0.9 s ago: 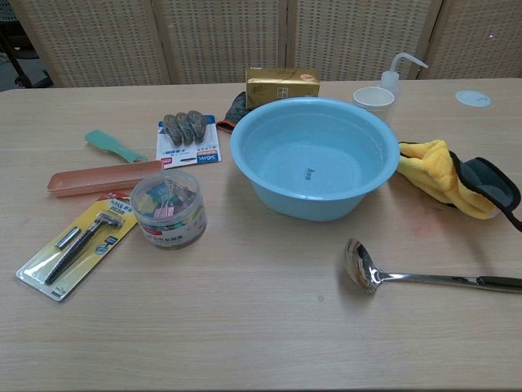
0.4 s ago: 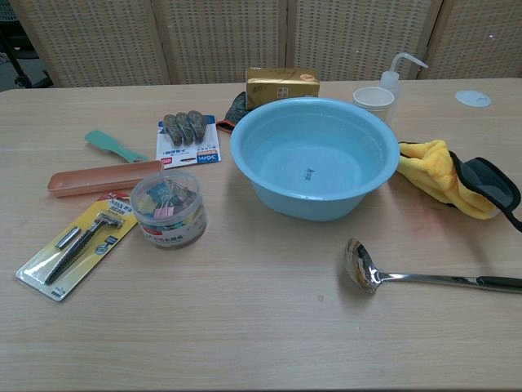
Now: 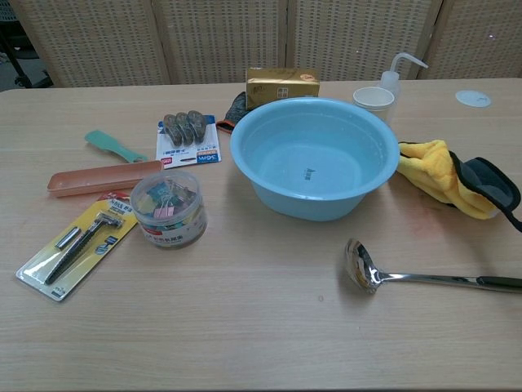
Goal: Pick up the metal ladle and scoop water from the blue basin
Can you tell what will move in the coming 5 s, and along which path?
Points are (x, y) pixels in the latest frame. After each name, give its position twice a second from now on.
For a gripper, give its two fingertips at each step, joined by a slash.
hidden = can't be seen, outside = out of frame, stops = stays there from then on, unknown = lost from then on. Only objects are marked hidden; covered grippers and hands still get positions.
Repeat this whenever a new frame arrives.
metal ladle: (421, 276) (421, 276) (421, 276) (421, 276) (421, 276) (421, 276) (421, 276) (421, 276) (420, 286) (408, 293) (391, 279)
robot gripper: outside (455, 193)/(508, 268) (449, 221)/(483, 275) (459, 242)/(478, 278) (478, 254)/(493, 281) (486, 263)/(500, 288) (487, 268)/(501, 293) (487, 272)/(498, 293) (487, 275)/(496, 290) (481, 270)/(489, 283) (476, 248)/(486, 262)

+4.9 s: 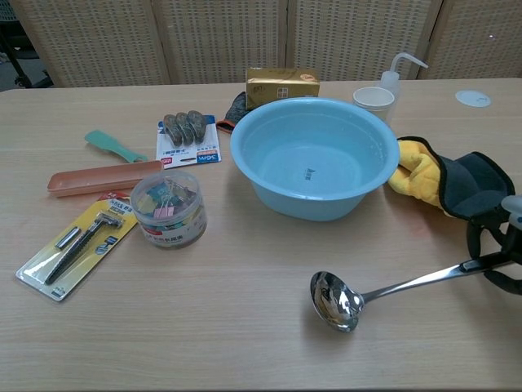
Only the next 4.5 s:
metal ladle: (393, 288) (383, 240) (362, 127) (349, 112) (341, 99) (348, 107) (352, 126) (356, 141) (360, 155) (362, 146)
robot gripper: (475, 259)/(484, 273) (480, 203)/(490, 217) (463, 85)/(471, 99) (436, 67)/(443, 80) (414, 52)/(421, 65) (414, 58)/(420, 70) (412, 78)/(420, 90) (416, 101)/(425, 113) (426, 117)/(434, 130) (435, 105)/(443, 117)

